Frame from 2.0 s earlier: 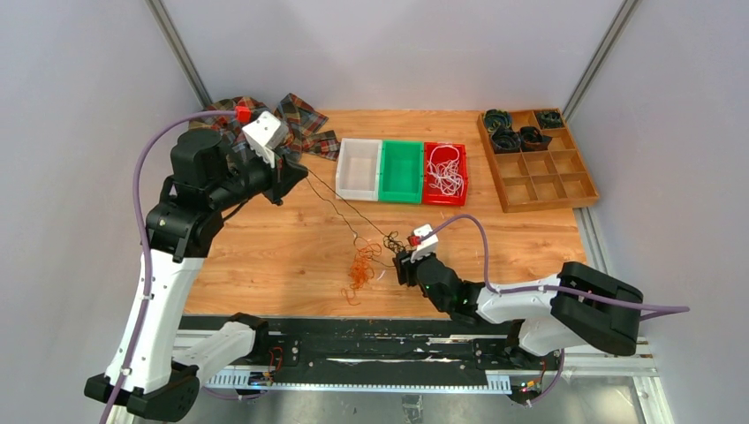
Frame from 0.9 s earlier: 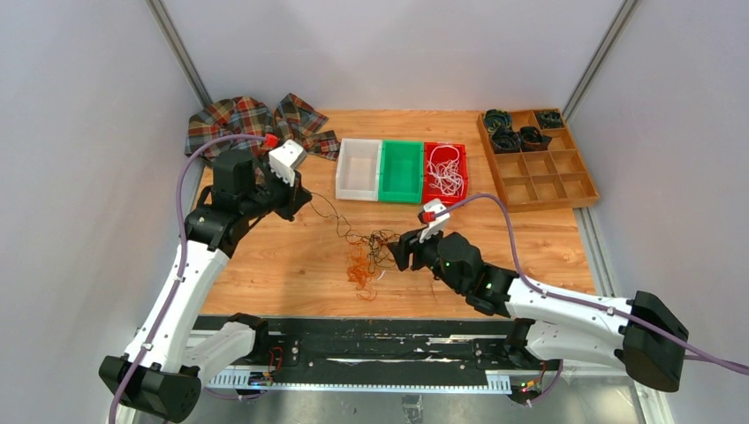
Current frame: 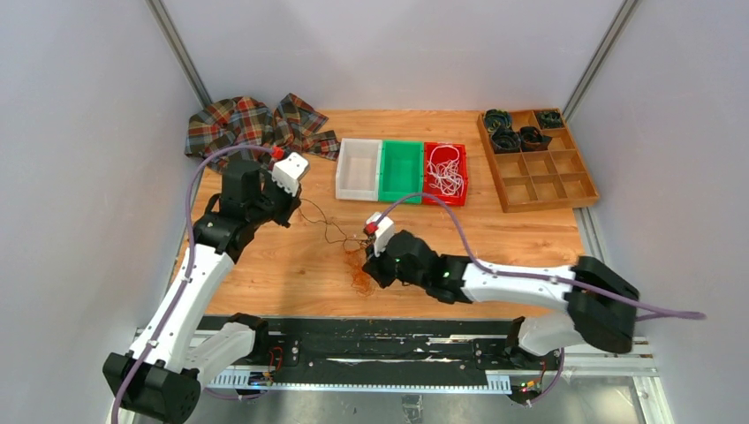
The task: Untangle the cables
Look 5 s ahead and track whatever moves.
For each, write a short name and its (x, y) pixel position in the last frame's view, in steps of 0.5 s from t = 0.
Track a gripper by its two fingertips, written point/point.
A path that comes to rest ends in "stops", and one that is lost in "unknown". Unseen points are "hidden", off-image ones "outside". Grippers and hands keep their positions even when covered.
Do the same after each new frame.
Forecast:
black cable: (356, 238) (367, 247) (377, 249) (374, 249) (369, 249) (369, 249) (367, 249) (364, 249) (363, 249) stops
orange cable: (358, 266) (373, 245) (352, 239) (345, 237) (347, 229) (350, 227) (348, 227) (347, 228) (348, 229) (350, 230) (343, 226)
orange cable: (357, 271) (374, 245) (350, 239) (345, 239) (376, 229) (431, 231) (423, 249) (371, 272) (372, 275) (426, 261) (427, 259)
orange cable: (362, 264) (377, 247) (384, 247) (383, 247) (385, 246) (390, 247) (391, 248) (387, 250) (385, 250) (380, 248) (367, 247)
robot's left gripper: (301, 201)/(301, 201) (296, 208)/(306, 217) (325, 207)/(336, 237) (336, 232)/(336, 233) (332, 220)/(332, 220) (310, 195)/(310, 196) (319, 197)/(319, 197) (322, 192)/(322, 192) (322, 192)/(322, 192) (319, 198)/(332, 220) (332, 215)/(339, 238)
robot's right gripper: (363, 266)/(364, 266) (379, 221)/(379, 220) (348, 215)/(349, 214) (342, 213)/(342, 212) (391, 203)/(392, 203) (466, 197)/(467, 197) (434, 210)/(456, 204) (347, 263)/(360, 241) (333, 241)/(334, 240) (338, 211)/(339, 210) (323, 209)/(324, 208)

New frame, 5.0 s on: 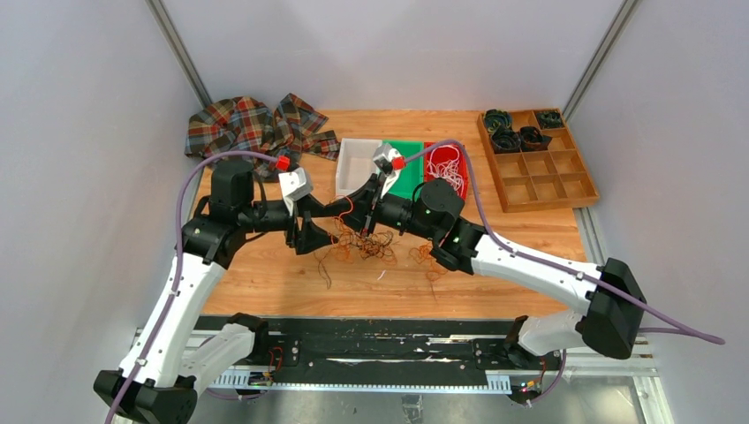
black cable: (358, 247) (355, 253) (352, 253) (344, 249) (343, 254) (350, 264) stops
orange cable: (343, 226) (338, 231) (344, 217) (345, 213) (342, 206) (334, 198) (335, 201) (334, 202) (346, 197) (368, 187) (392, 178)
orange cable: (366, 247) (364, 255) (357, 255) (356, 249) (355, 258) (359, 269) stops
robot's left gripper: (332, 214)/(339, 238) (341, 225)/(341, 225) (339, 218)/(339, 218) (338, 217)/(338, 217) (332, 214)/(332, 214) (324, 196)/(324, 196) (326, 207)/(327, 207) (327, 210)/(327, 210) (327, 210)/(327, 210) (321, 201)/(329, 214) (306, 189)/(329, 214)
robot's right gripper: (323, 209)/(323, 208) (318, 214)/(323, 205) (341, 242)/(353, 215) (325, 234)/(330, 224) (351, 251)/(356, 246) (369, 264)/(382, 251) (354, 215)/(370, 184) (332, 235)/(341, 203) (318, 240)/(323, 212) (330, 205)/(331, 204) (390, 169)/(391, 168)

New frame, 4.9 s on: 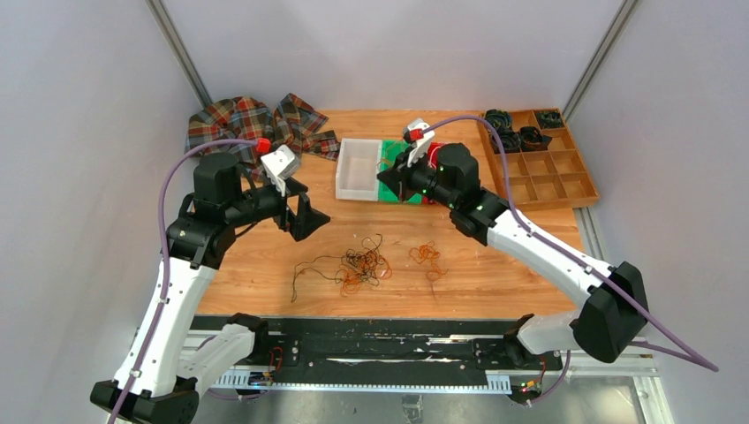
orange cable: (386, 179) (407, 175) (404, 180) stops
robot's right gripper: (377, 175)/(378, 175) (400, 148)/(401, 147) (395, 161)/(399, 160) (392, 161)/(407, 156) (387, 152)/(400, 147) (376, 168)/(391, 170) (381, 206)/(396, 212) (393, 192)/(411, 192) (396, 185)/(411, 179) (396, 181)/(401, 179) (398, 173)/(418, 165)

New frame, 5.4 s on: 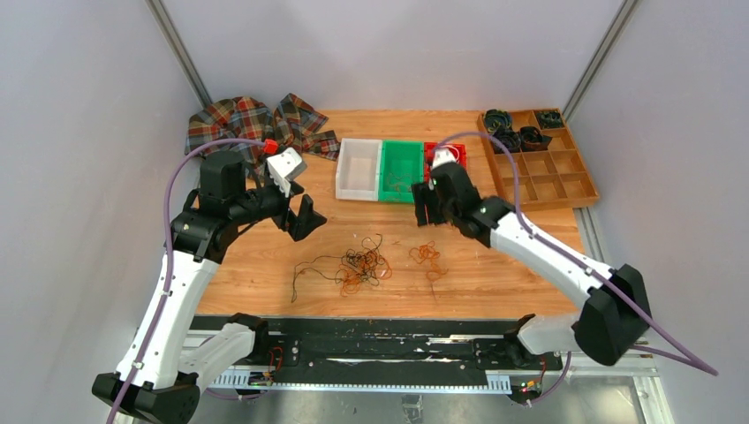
orange cable: (427, 259) (423, 257) (409, 244) (359, 231) (348, 232) (354, 221) (363, 197) (392, 173) (411, 161) (423, 144) (424, 148)
robot's left gripper: (304, 190)/(327, 218) (305, 193)/(327, 220) (307, 196)/(328, 223) (324, 211)/(338, 238) (332, 231)/(332, 232) (323, 218)/(323, 218) (306, 199)/(306, 199) (308, 200)/(314, 207) (311, 202)/(326, 223) (310, 204)/(326, 229) (310, 204)/(326, 231)
robot's right gripper: (417, 212)/(439, 206) (428, 266)/(445, 262) (413, 244)/(414, 244) (360, 234)/(360, 233) (349, 242)/(349, 241) (381, 232)/(382, 232) (427, 197)/(428, 197) (450, 142)/(451, 142) (433, 120)/(434, 120) (430, 103)/(430, 103) (427, 109)/(428, 109)

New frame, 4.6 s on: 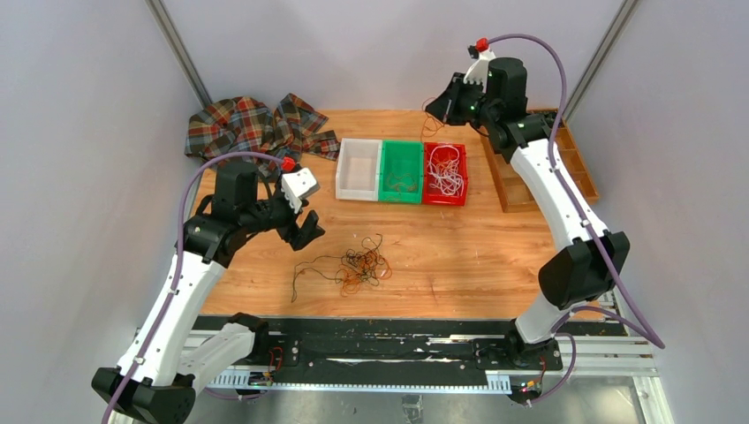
orange cable: (427, 138) (423, 151) (419, 158) (414, 162) (411, 165) (407, 170) (404, 181) stops
robot's left gripper: (309, 204)/(326, 230) (310, 204)/(326, 231) (309, 205)/(325, 233) (310, 206)/(325, 233) (310, 206)/(325, 234) (310, 206)/(326, 234) (309, 210)/(325, 240) (308, 223)/(322, 251) (309, 244)/(320, 269) (315, 252)/(316, 254) (319, 237)/(319, 237)
robot's right gripper: (427, 108)/(428, 108) (426, 108)/(427, 108) (418, 121)/(419, 121) (420, 109)/(421, 109) (419, 104)/(420, 104) (410, 143)/(411, 143) (397, 167)/(411, 165) (398, 154)/(419, 149) (391, 224)/(412, 214) (371, 256)/(388, 247) (368, 251)/(370, 251)

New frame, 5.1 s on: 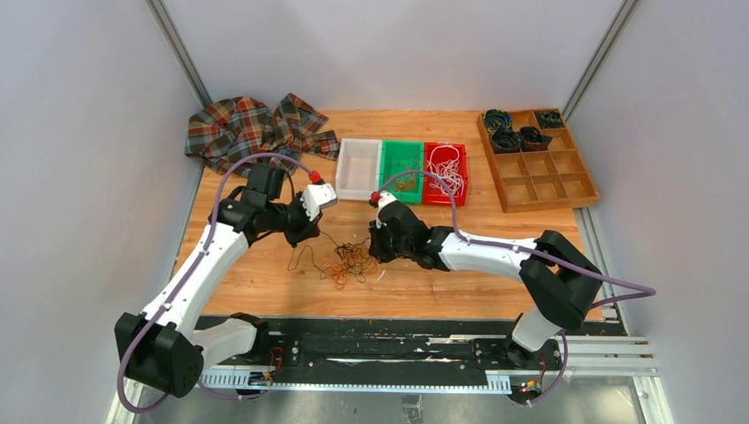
black cable: (341, 258) (334, 254) (334, 255) (345, 241) (340, 229) (340, 218) (315, 242) (310, 252) stops
orange cable: (348, 268) (342, 265) (342, 265) (357, 245) (347, 231) (336, 224) (331, 235) stops
robot's left gripper: (320, 233)/(320, 233) (317, 232)/(317, 232) (318, 232)/(318, 232) (314, 232)/(314, 232) (303, 247)/(303, 247) (289, 243)/(289, 243) (281, 244)/(282, 244) (291, 222)/(294, 227) (299, 218)/(310, 237) (316, 212)/(323, 229) (330, 213)/(334, 224)
robot's right gripper: (370, 252)/(371, 251) (378, 249)/(387, 245) (361, 249)/(363, 247) (367, 219)/(368, 218) (395, 172)/(396, 172) (431, 150)/(432, 150) (481, 118)/(482, 118) (392, 184)/(401, 180) (355, 229)/(366, 223) (343, 245)/(352, 239) (344, 241)/(349, 237)

